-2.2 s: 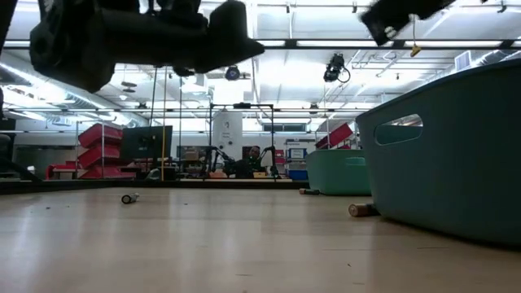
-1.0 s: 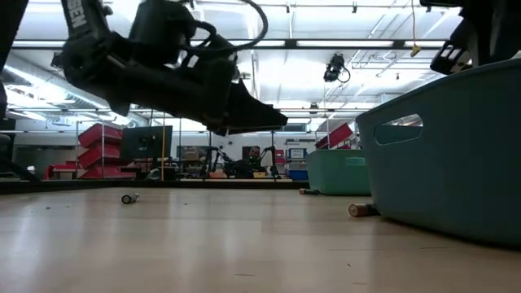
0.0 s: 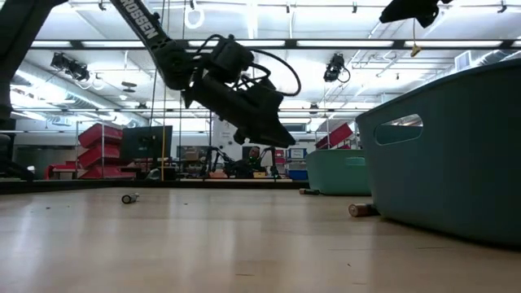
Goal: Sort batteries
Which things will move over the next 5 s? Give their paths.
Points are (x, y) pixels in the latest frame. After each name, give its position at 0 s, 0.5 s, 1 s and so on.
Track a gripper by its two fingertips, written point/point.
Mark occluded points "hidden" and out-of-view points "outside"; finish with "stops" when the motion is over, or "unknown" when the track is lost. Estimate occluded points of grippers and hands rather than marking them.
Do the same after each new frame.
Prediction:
robot's left gripper: (288, 147)/(293, 144) (299, 160)/(303, 158) (299, 175)/(299, 174) (301, 181)/(301, 181) (303, 177)/(303, 177) (299, 180)/(299, 180) (295, 174)/(295, 174) (297, 177)/(297, 177) (292, 180)/(292, 180) (212, 156)/(212, 156) (118, 150)/(122, 152)
robot's right gripper: (385, 17)/(384, 20) (386, 35)/(385, 36) (386, 34)/(385, 35) (386, 35)/(386, 35) (386, 36)/(386, 36) (387, 39)/(386, 39) (389, 42)/(389, 42) stops

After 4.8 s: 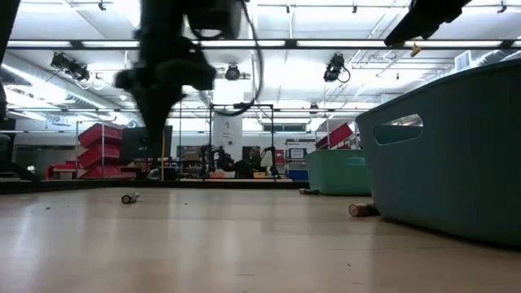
silver and black battery: (130, 198) (130, 198) (130, 198) (130, 198) (132, 198) (140, 192) (175, 123) (247, 42) hidden hidden (327, 5)
robot's left gripper: (154, 142)/(155, 142) (112, 151)/(125, 155) (127, 175)/(148, 178) (116, 198)/(138, 202) (121, 208)/(132, 210) (129, 194)/(130, 194) (167, 126)/(168, 126) (238, 50)/(239, 50) (280, 5)/(281, 5) outside (323, 12)/(324, 11)
robot's right gripper: (389, 43)/(389, 43) (393, 41)/(393, 41) (397, 38)/(397, 38) (401, 36)/(400, 36) (402, 36)/(402, 36) (402, 36)/(402, 36) (400, 33)/(400, 33) outside outside outside outside

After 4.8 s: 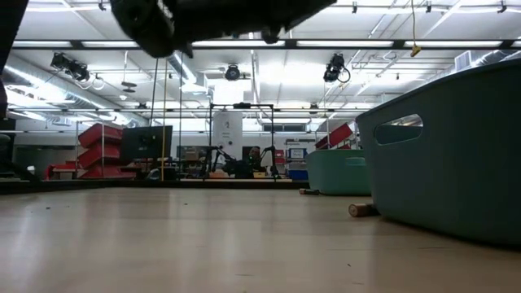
robot's left gripper: outside (323, 20)/(324, 20) (329, 3)/(329, 3) (329, 3)/(329, 3) (328, 9)/(331, 6) (324, 52)/(333, 47) (313, 74)/(323, 73) (305, 88)/(316, 88) (294, 139)/(296, 139) (286, 159)/(292, 159) (294, 182)/(299, 183)
robot's right gripper: outside outside outside outside outside outside (494, 81)/(485, 86) (509, 90)/(504, 92) (509, 46)/(509, 46) (513, 48)/(512, 48) (500, 53)/(500, 53)

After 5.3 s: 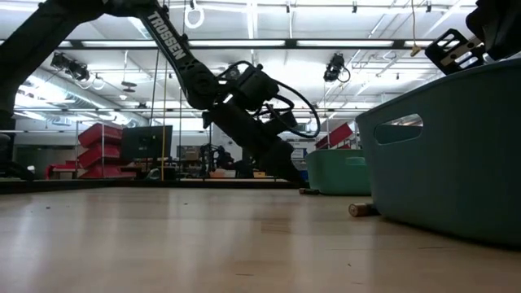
robot's left gripper: (299, 180)/(302, 183) (305, 178)/(308, 181) (305, 179)/(308, 182) (308, 175)/(313, 176) (299, 184)/(302, 187) (300, 186)/(300, 189) (303, 182)/(304, 185) (306, 180)/(307, 182) (305, 179)/(306, 180) (301, 178)/(301, 178) (308, 172)/(308, 172)
robot's right gripper: (501, 53)/(501, 53) (499, 53)/(499, 54) (494, 55)/(494, 56) (494, 55)/(494, 56) (495, 58)/(495, 58) (476, 65)/(476, 66) (459, 72)/(459, 72) (461, 71)/(461, 72) (464, 75)/(463, 75) stops

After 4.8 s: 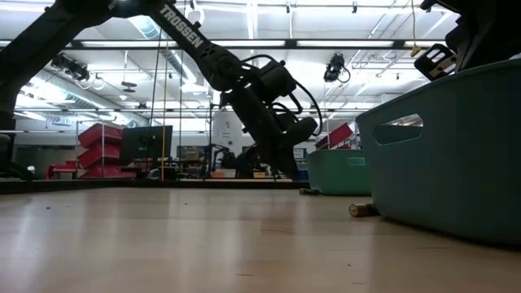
copper and black battery: (309, 192) (309, 192) (305, 192) (307, 192) (310, 193) (310, 193) (311, 193) (305, 193) (264, 190) (247, 189) (235, 189)
robot's left gripper: (297, 178)/(297, 177) (302, 176)/(302, 176) (304, 193)/(304, 193) (296, 190)/(296, 190) (292, 185)/(297, 185) (297, 192)/(303, 194) (297, 197)/(303, 199) (300, 196)/(302, 196) (296, 194)/(296, 194) (237, 147)/(239, 147) (231, 177)/(236, 179)
robot's right gripper: (465, 77)/(464, 77) (471, 73)/(470, 73) (486, 56)/(485, 56) (485, 55)/(485, 55) (483, 50)/(483, 50) (477, 52)/(477, 52) (469, 51)/(468, 51) (462, 51)/(461, 51) (462, 51)/(462, 52) (460, 51)/(460, 51) (458, 44)/(457, 44)

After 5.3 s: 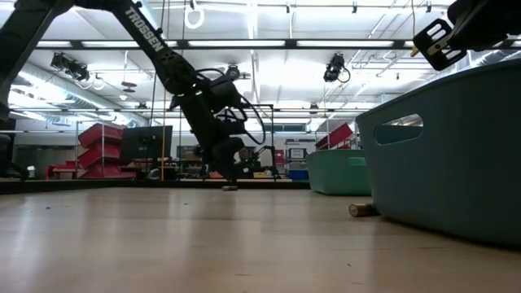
robot's left gripper: (228, 179)/(233, 180) (218, 182)/(222, 184) (219, 183)/(223, 184) (226, 182)/(228, 183) (220, 183)/(224, 185) (224, 190)/(227, 192) (225, 190)/(227, 192) (225, 191)/(226, 191) (228, 188)/(228, 188) (235, 183)/(235, 183) (226, 178)/(226, 178)
robot's right gripper: (458, 44)/(457, 44) (456, 41)/(456, 41) (456, 39)/(455, 39) (455, 39)/(455, 39) (455, 39)/(455, 39) (454, 39)/(453, 39) (450, 41)/(449, 41) (450, 41)/(449, 41) (450, 41)/(449, 41) (450, 41)/(449, 41) (438, 41)/(437, 41)

